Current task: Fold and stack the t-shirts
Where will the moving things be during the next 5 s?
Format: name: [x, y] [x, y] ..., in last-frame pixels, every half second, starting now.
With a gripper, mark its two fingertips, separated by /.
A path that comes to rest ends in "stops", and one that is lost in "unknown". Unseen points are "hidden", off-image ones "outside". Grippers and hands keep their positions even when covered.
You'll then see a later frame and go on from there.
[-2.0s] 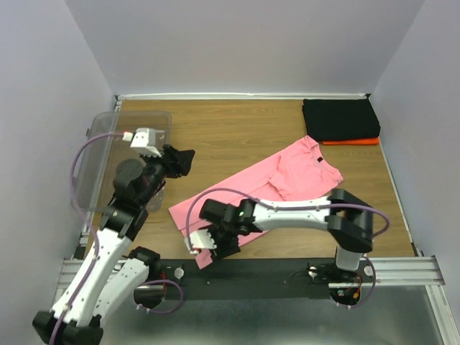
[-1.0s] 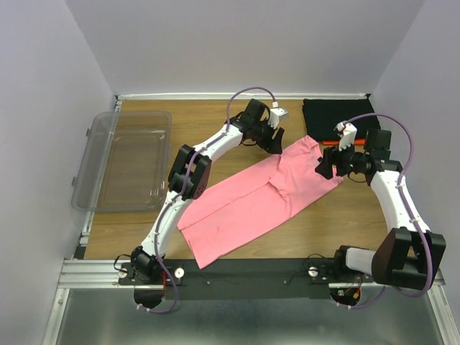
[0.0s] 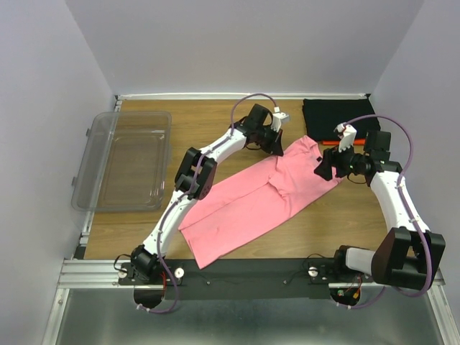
pink t-shirt: [254, 200] [240, 195] [227, 180] [227, 180] [227, 180] [230, 178] [239, 171] [244, 167] stops
robot's left gripper: [281, 154]/[281, 154] [254, 145]/[254, 145] [227, 124]/[230, 123] [209, 89]/[223, 90] [167, 112]/[187, 116] [180, 150]/[197, 153] [206, 157]/[220, 158] [203, 150]/[218, 152] [179, 154]/[196, 155] [179, 159]/[197, 160] [180, 159]/[197, 160]
robot's right gripper: [315, 170]/[329, 164] [315, 170]/[329, 164] [310, 173]/[322, 168] [275, 147]/[286, 150] [274, 137]/[277, 140] [284, 131]/[284, 131] [283, 126]/[292, 129] [262, 141]/[274, 128] [245, 147]/[249, 138] [250, 139]/[251, 137] [250, 144]/[250, 144]

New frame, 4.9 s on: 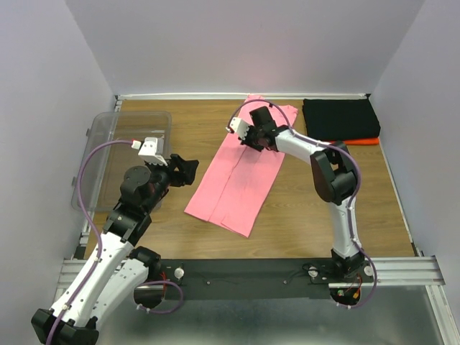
pink t-shirt: [244, 167] [244, 167] [244, 167] [244, 167] [245, 169] [249, 179] [251, 181] [251, 181] [251, 181] [249, 181] [239, 178]
robot's left gripper: [180, 159]/[197, 160] [181, 160]/[198, 162] [184, 163]/[202, 164] [182, 164]/[200, 165] [183, 166]/[200, 167] [194, 169]/[209, 171] [223, 138]/[238, 137] [233, 128]/[246, 128] [232, 124]/[241, 123] [239, 127]/[239, 127] [210, 128]/[214, 126]
robot's right gripper: [250, 144]/[250, 144] [248, 147]/[249, 143] [256, 201]/[251, 185] [257, 242]/[248, 231] [249, 234]/[245, 229] [260, 248]/[260, 248] [282, 205]/[288, 183] [294, 168]/[312, 158] [295, 168]/[313, 158] [299, 165]/[317, 156] [298, 165]/[316, 157]

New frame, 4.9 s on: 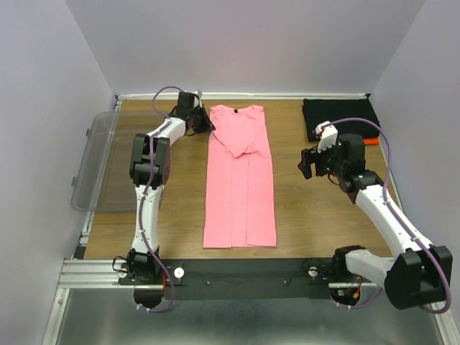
pink t-shirt: [239, 178] [239, 178] [239, 178] [239, 178] [239, 178] [245, 171] stops
robot's left gripper: [214, 129]/[214, 128] [196, 108]/[207, 106] [149, 132]/[174, 136] [165, 161]/[185, 165] [176, 169]/[192, 172] [180, 160]/[198, 166] [200, 149]/[214, 174] [226, 212]/[222, 225] [223, 238]/[216, 246] [222, 235]/[216, 243] [220, 234]/[218, 238]
robot's right gripper: [299, 165]/[317, 156] [277, 150]/[290, 146] [261, 120]/[270, 123] [259, 120]/[261, 122] [262, 122]/[262, 122] [270, 115]/[275, 119] [268, 131]/[279, 116] [274, 230]/[267, 205] [271, 235]/[264, 212] [270, 233]/[263, 209] [271, 230]/[265, 205]

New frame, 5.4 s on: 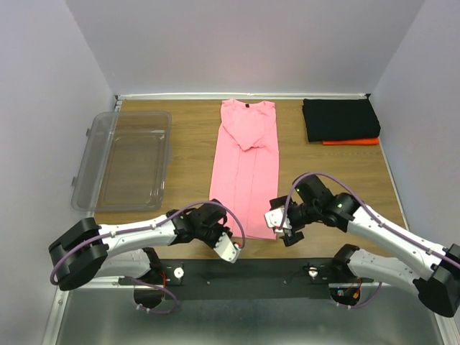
pink t-shirt: [245, 171] [245, 171] [245, 171] [245, 171] [246, 165] [247, 154] [247, 148] stops
robot's left gripper: [222, 230]/[220, 234] [223, 229]/[223, 229] [224, 227]/[224, 227] [223, 229]/[223, 229] [224, 230]/[224, 230] [228, 179]/[228, 179] [233, 143]/[233, 143] [231, 139]/[231, 139] [231, 141]/[231, 141] [233, 131]/[232, 139] [226, 113]/[226, 135]
robot's right gripper: [279, 236]/[270, 211] [282, 248]/[270, 227] [270, 250]/[262, 231] [263, 235]/[262, 232] [263, 228]/[263, 228] [269, 174]/[269, 174] [268, 153]/[268, 153] [269, 144]/[269, 144] [268, 142]/[268, 142] [267, 143]/[272, 136] [271, 145]/[278, 132]

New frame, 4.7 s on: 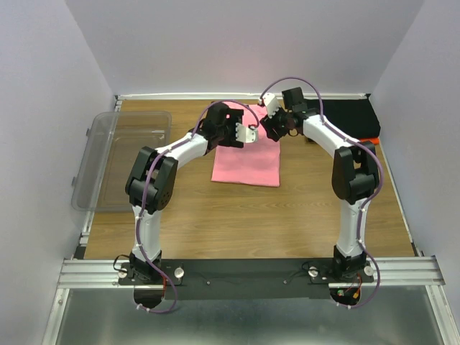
pink t-shirt: [247, 144] [247, 144] [247, 144] [247, 144] [247, 144] [256, 169] [264, 185] [263, 171] [260, 162] [259, 156] [259, 155]
robot's left gripper: [231, 113]/[231, 134] [221, 134]/[217, 154] [226, 167]/[218, 184] [223, 175]/[222, 178] [224, 178]/[224, 178] [232, 200]/[232, 200] [237, 212]/[237, 212] [242, 147]/[242, 147] [239, 136]/[239, 136] [237, 131]/[237, 134] [212, 84]/[226, 101]
robot's right gripper: [268, 137]/[276, 128] [278, 169]/[280, 152] [275, 188]/[275, 173] [275, 190]/[275, 177] [271, 182]/[271, 181] [280, 210]/[280, 210] [289, 206]/[289, 206] [285, 148]/[285, 148] [286, 143]/[286, 143] [286, 139]/[287, 136] [280, 127]/[293, 118]

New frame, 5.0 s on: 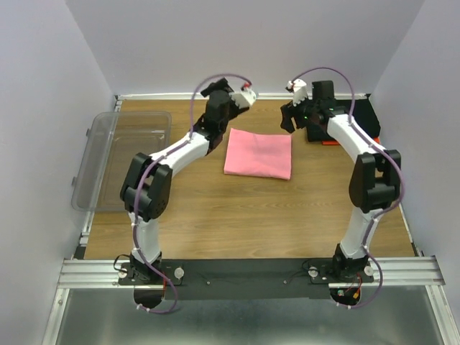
pink t-shirt: [259, 155] [259, 155] [260, 153] [267, 150] [267, 150] [267, 150] [267, 150] [266, 149] [262, 148] [268, 140] [282, 124]
robot's left gripper: [212, 84]/[226, 101] [247, 130]/[250, 132] [239, 137]/[243, 137] [233, 136]/[237, 137] [187, 109]/[206, 112] [156, 136]/[180, 142] [160, 147]/[182, 154] stops
robot's right gripper: [280, 127]/[293, 118] [270, 148]/[271, 148] [281, 142]/[283, 143] [287, 139]/[296, 139] [292, 154]/[307, 157] [288, 159]/[299, 165] [289, 157]/[296, 164] [282, 155]/[289, 162] [281, 159]/[281, 159] [286, 136]/[286, 136] [297, 112]/[297, 112]

